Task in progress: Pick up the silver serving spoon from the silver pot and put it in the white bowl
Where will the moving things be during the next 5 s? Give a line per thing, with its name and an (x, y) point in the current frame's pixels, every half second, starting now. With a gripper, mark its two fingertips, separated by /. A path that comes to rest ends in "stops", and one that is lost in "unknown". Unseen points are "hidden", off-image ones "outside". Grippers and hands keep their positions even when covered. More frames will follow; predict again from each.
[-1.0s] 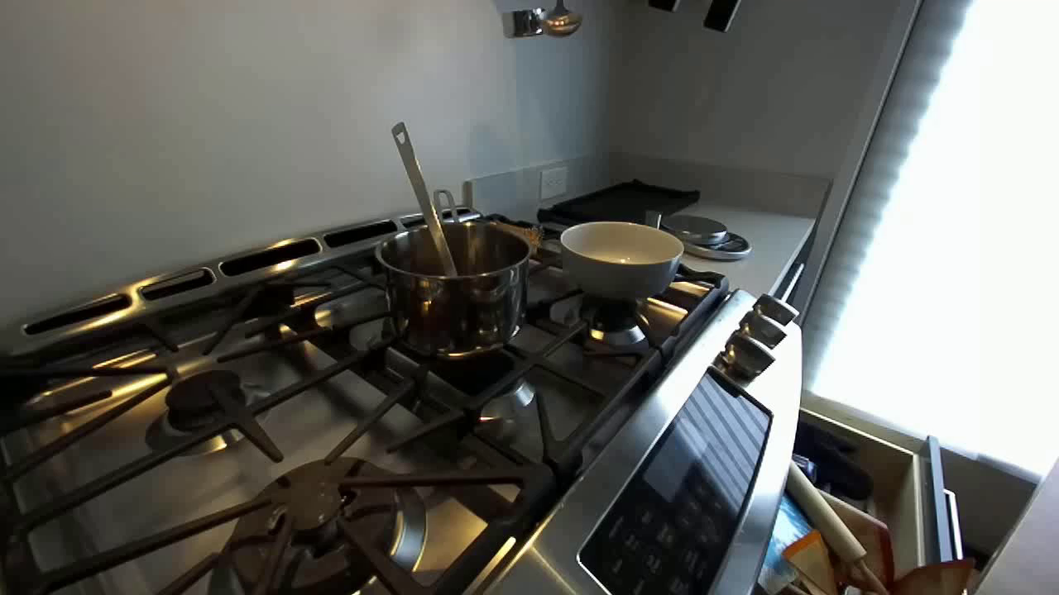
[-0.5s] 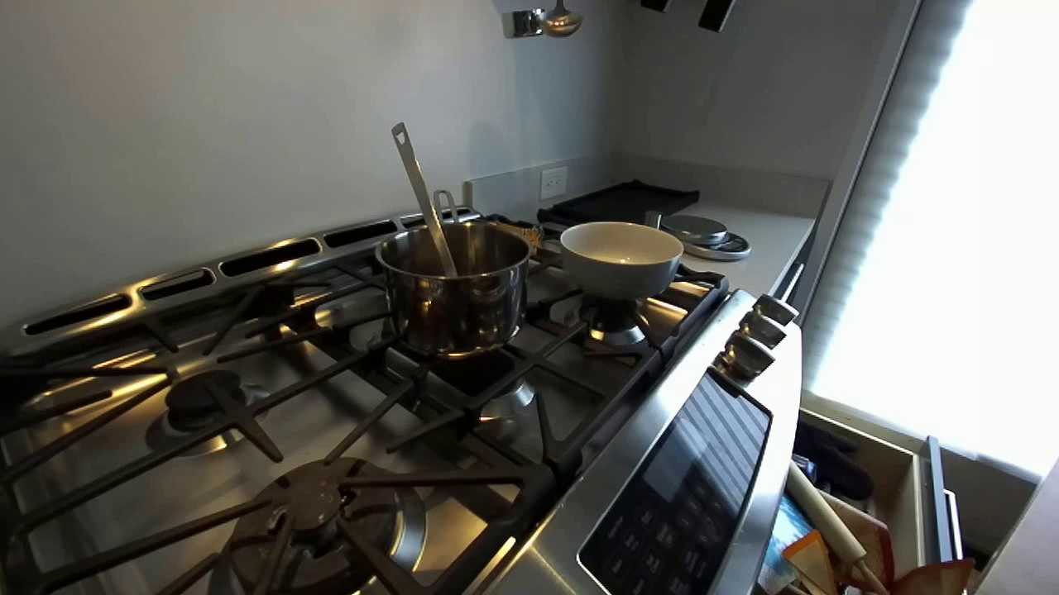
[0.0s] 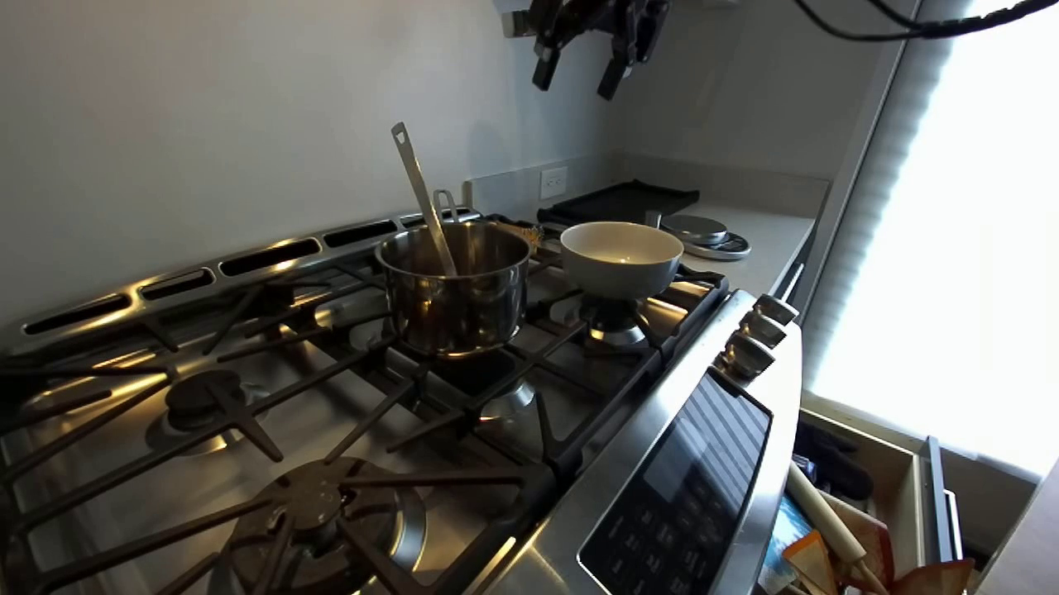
silver serving ladle: (439, 240) (439, 240) (437, 240) (435, 242) (448, 216) (475, 166) (503, 116) (601, 121) (710, 136) (699, 151) (687, 166)
gripper: (600, 97)/(542, 89) (511, 167)/(454, 157) (454, 179)/(415, 169) (425, 188)/(419, 186) (412, 170)/(410, 169) (434, 70)/(431, 69) (509, 28)/(507, 27) (620, 29)/(618, 28) (742, 36)/(739, 36) (732, 63)/(729, 63) (712, 76)/(709, 76)

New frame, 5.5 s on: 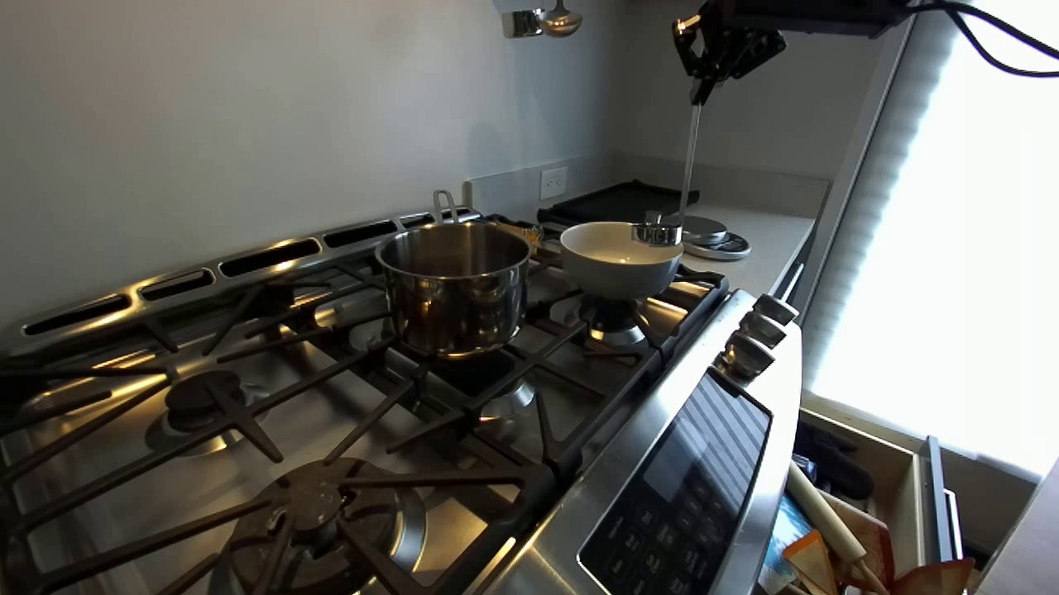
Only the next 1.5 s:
silver serving ladle: (677, 180) (653, 202) (630, 224) (614, 238)
gripper: (695, 103)/(692, 103) (677, 133)/(675, 133) (680, 150)/(651, 146) (674, 147)/(617, 135)

